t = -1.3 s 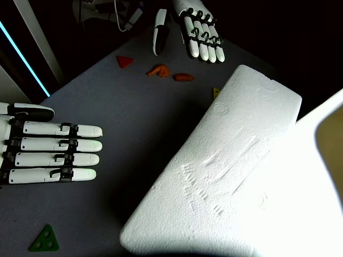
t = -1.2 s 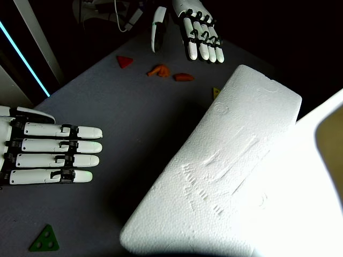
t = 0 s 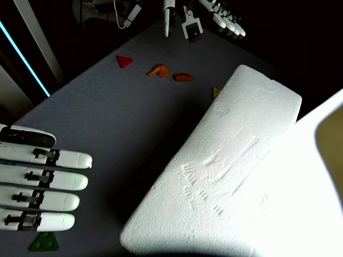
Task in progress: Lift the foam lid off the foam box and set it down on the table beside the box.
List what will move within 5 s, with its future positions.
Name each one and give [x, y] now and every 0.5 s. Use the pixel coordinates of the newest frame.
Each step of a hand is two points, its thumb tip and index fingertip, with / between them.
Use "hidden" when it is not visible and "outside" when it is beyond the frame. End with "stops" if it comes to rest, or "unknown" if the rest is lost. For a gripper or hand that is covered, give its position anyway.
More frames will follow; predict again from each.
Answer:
white foam lid: [226, 169] [226, 169] [226, 169] [226, 169] [226, 169] [226, 169] [226, 169] [227, 169] [227, 169] [227, 163] [228, 153]
left robot hand: [55, 140]/[91, 161] [69, 164]/[97, 199] [87, 190]/[109, 228] [105, 217]/[121, 256] [114, 215]/[133, 256] [123, 213]/[144, 256] [130, 208]/[154, 256] [135, 212]/[157, 256] [137, 214]/[160, 256] [135, 209]/[157, 256] [129, 203]/[153, 256]
right robot hand: [167, 36]/[224, 27] [181, 46]/[242, 37] [196, 57]/[261, 50] [211, 69]/[280, 63] [213, 76]/[279, 72] [215, 82]/[279, 81] [215, 84]/[278, 84] [217, 86]/[277, 84] [219, 88]/[278, 84] [223, 82]/[282, 74] [224, 71]/[284, 58]

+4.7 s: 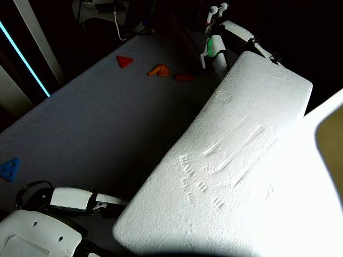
white foam lid: [228, 160] [228, 149] [215, 134] [194, 124] [176, 117] [161, 116] [147, 116] [136, 125] [132, 144] [135, 147] [135, 147]
left robot hand: [134, 207]/[156, 256] [126, 200]/[150, 256] [110, 183]/[155, 254] [77, 165]/[126, 230] [57, 152]/[106, 204] [50, 147]/[93, 193] [43, 144]/[81, 184] [40, 148]/[74, 186] [35, 160]/[67, 202] [41, 155]/[73, 200] [69, 135]/[112, 165]
right robot hand: [225, 80]/[284, 70] [224, 66]/[284, 50] [219, 53]/[280, 35] [206, 43]/[264, 28] [195, 34]/[249, 23] [180, 36]/[232, 28] [166, 38]/[216, 36] [158, 45]/[204, 52] [156, 53]/[197, 69] [160, 49]/[214, 61] [162, 52]/[217, 60]

